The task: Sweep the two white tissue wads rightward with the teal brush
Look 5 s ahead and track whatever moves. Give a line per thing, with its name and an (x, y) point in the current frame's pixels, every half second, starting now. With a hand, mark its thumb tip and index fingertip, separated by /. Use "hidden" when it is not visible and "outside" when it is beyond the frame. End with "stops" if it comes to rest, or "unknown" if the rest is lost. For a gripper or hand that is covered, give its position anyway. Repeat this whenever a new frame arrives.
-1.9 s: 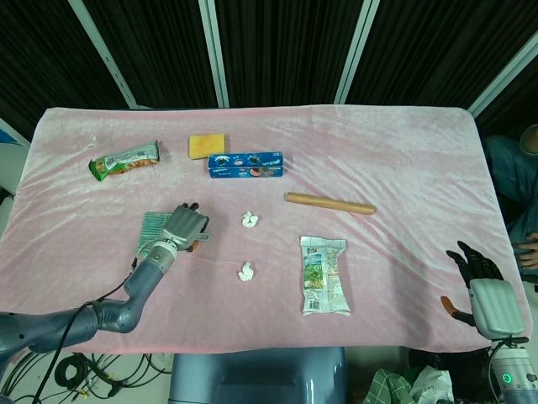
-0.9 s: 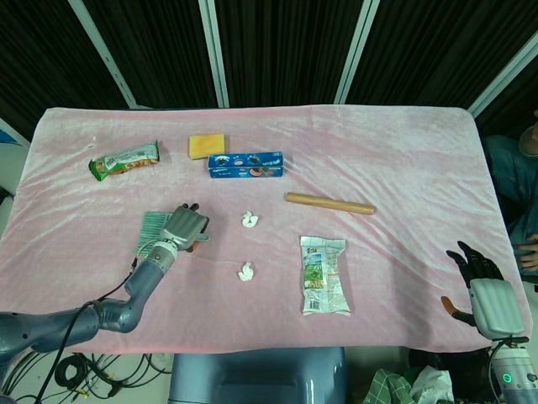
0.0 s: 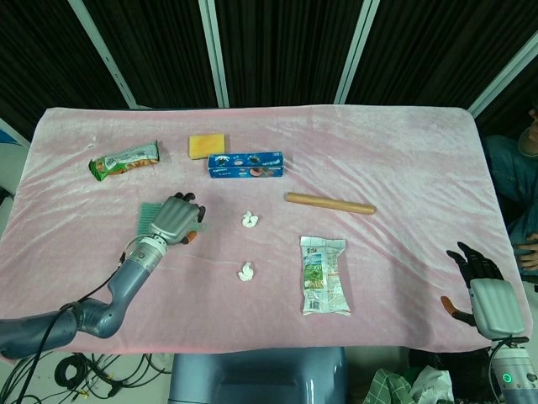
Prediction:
teal hand brush: (167, 225) (189, 241) (226, 263) (251, 268) (252, 266) (254, 263) (253, 237) (245, 194) (237, 209) (246, 216) (261, 215)
left robot hand: (195, 233)/(199, 221) (215, 246)/(219, 233) (251, 268)/(255, 255) (276, 275)/(281, 262) (276, 272)/(280, 259) (278, 266)/(280, 253) (278, 239)/(279, 225) (271, 197)/(272, 183) (261, 209)/(264, 197) (269, 215)/(272, 203) (284, 215)/(286, 203)

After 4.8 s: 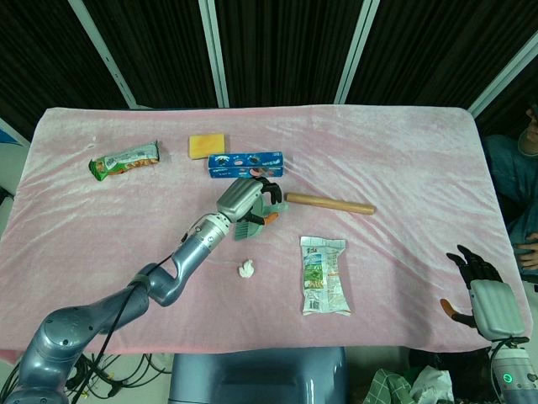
teal hand brush: (255, 214) (271, 218) (306, 220) (268, 224) (219, 252) (230, 263) (262, 258) (294, 245) (290, 224) (231, 211) (192, 220)
white tissue wad: (246, 269) (246, 269) (246, 269) (246, 269) (246, 269) (246, 269) hidden hidden (295, 276) stops
left robot hand: (277, 215)/(279, 202) (294, 216)/(296, 204) (315, 209)/(316, 197) (286, 221)/(288, 209) (243, 247)/(245, 235) (256, 263)/(260, 252) (288, 257)/(291, 244) (314, 236)/(314, 224) (304, 217)/(303, 204) (252, 209)/(253, 196) (217, 218)/(219, 205)

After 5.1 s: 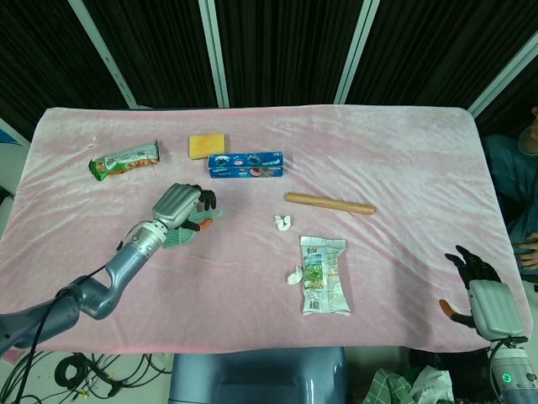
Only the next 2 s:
left robot hand: (212, 221)/(214, 208) (216, 237)/(220, 226) (211, 242)/(232, 202) (190, 242)/(212, 194) (88, 278)/(85, 221)

